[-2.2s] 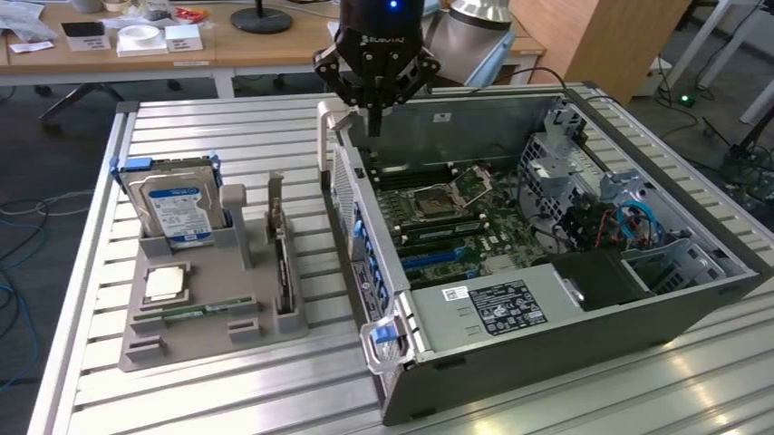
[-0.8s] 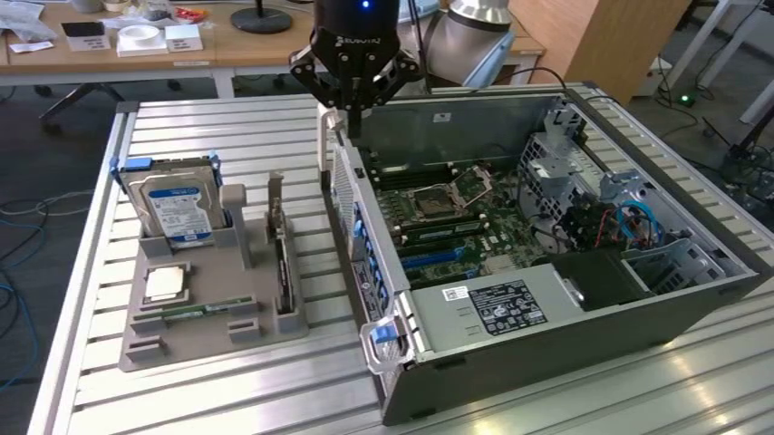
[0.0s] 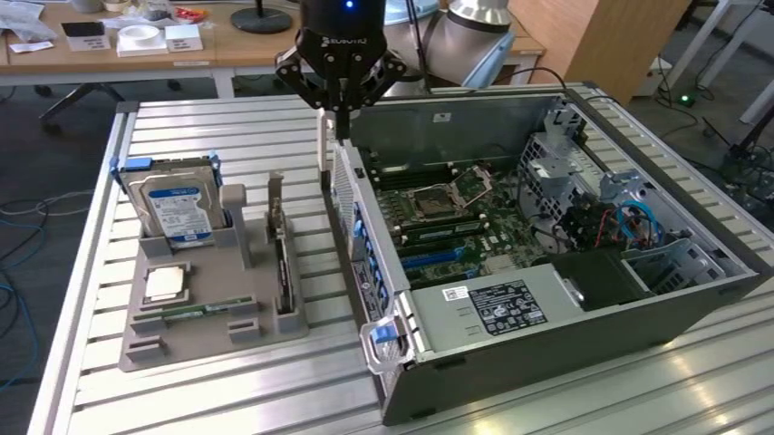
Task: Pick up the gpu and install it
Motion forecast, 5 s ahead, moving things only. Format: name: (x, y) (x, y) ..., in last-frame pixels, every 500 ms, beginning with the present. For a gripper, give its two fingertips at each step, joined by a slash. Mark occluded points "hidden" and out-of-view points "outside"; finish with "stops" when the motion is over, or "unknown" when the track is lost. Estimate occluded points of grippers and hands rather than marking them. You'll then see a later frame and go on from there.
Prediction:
gripper: (342, 135)/(342, 135) (336, 136)/(335, 136) (329, 137)/(329, 137) (323, 137)/(323, 137) (317, 138)/(317, 138) (311, 139)/(310, 139) (301, 140)/(301, 140) (290, 141)/(289, 141) (279, 142)/(278, 142) (269, 143)/(268, 143) (267, 144)/(266, 144)

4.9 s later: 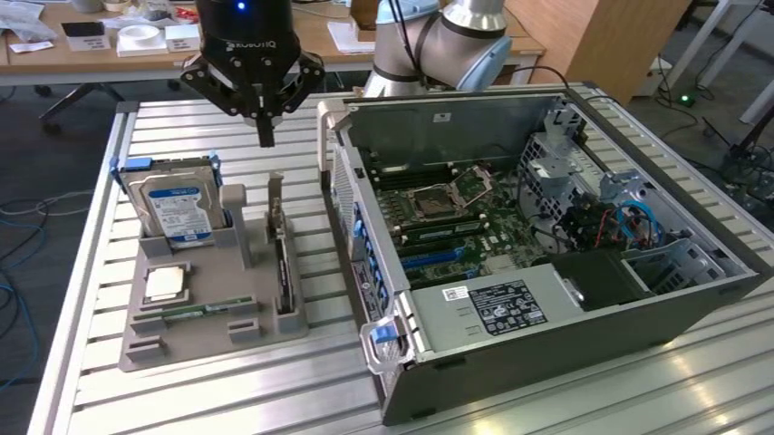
gripper: (267, 144)/(266, 144) (266, 144)/(266, 144) (263, 144)/(263, 144) (262, 145)/(262, 145) (263, 149)/(262, 149) (263, 155)/(262, 155) (263, 160)/(263, 160) (263, 165)/(263, 165) (263, 170)/(263, 170) stops

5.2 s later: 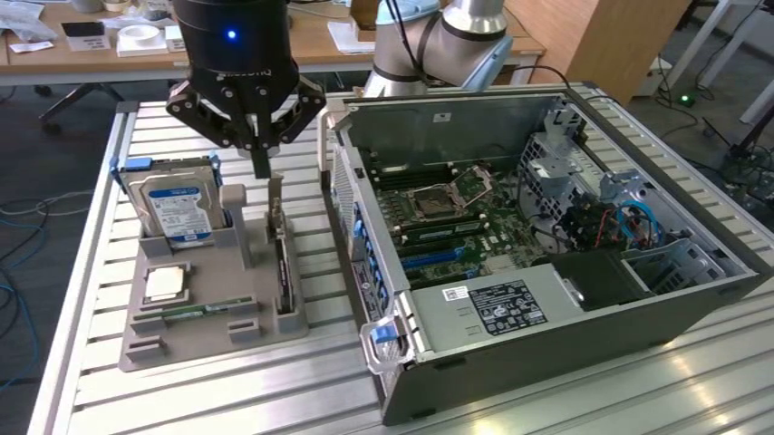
gripper: (263, 174)/(263, 174) (263, 176)/(263, 176) (263, 176)/(263, 176) (264, 177)/(263, 177) (264, 178)/(263, 178) (264, 178)/(263, 178) (264, 178)/(263, 178) (264, 178)/(263, 178) (273, 178)/(253, 179) (280, 177)/(247, 179) (280, 177)/(247, 179)

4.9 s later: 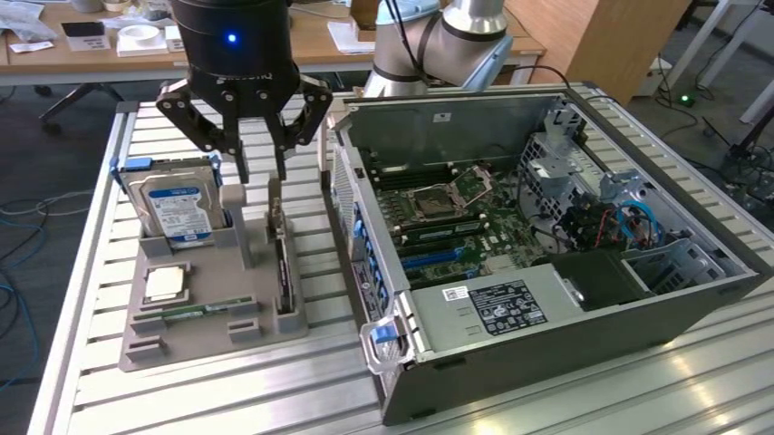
gripper: (280, 177)/(247, 179) (280, 178)/(247, 181) (281, 185)/(248, 187) (282, 191)/(249, 194) (282, 197)/(250, 200) (282, 197)/(250, 200) (283, 200)/(251, 203) (283, 207)/(252, 209) (283, 208)/(253, 211) (284, 211)/(253, 214) (284, 216)/(254, 219)

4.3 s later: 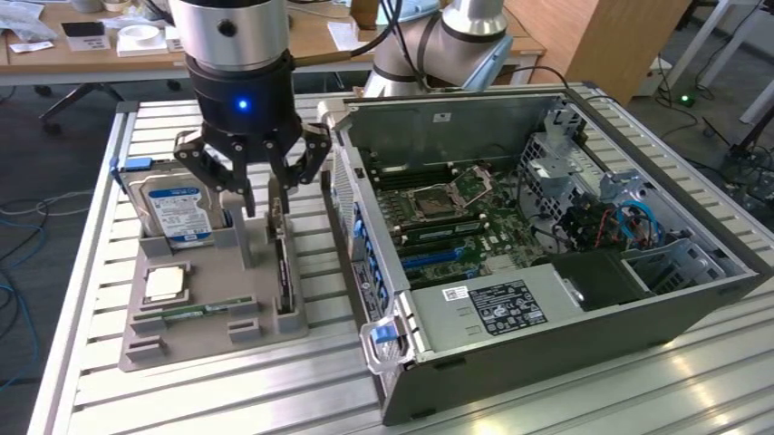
gripper: (284, 209)/(253, 212) (284, 214)/(254, 217) (285, 219)/(255, 222) (285, 224)/(256, 227) (286, 227)/(256, 230) (286, 228)/(256, 231) (286, 230)/(257, 233) stops

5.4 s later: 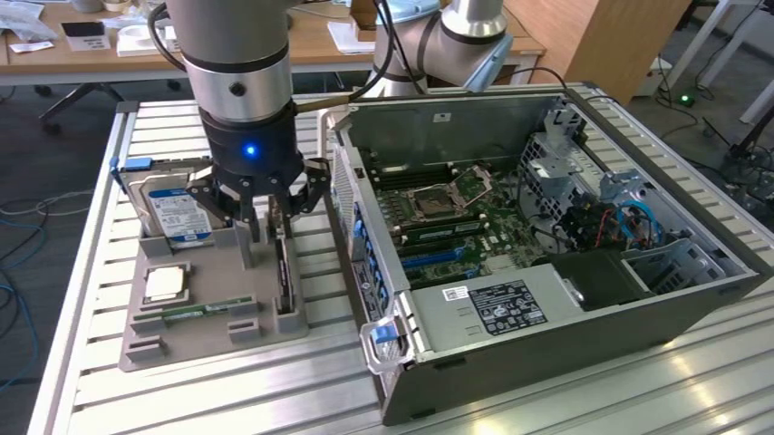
gripper: (286, 235)/(258, 238) (287, 235)/(258, 238) (287, 238)/(258, 241) (287, 242)/(259, 245) (288, 244)/(260, 247) (291, 245)/(263, 248) (292, 246)/(264, 249) (292, 249)/(265, 252) (293, 252)/(265, 256) stops

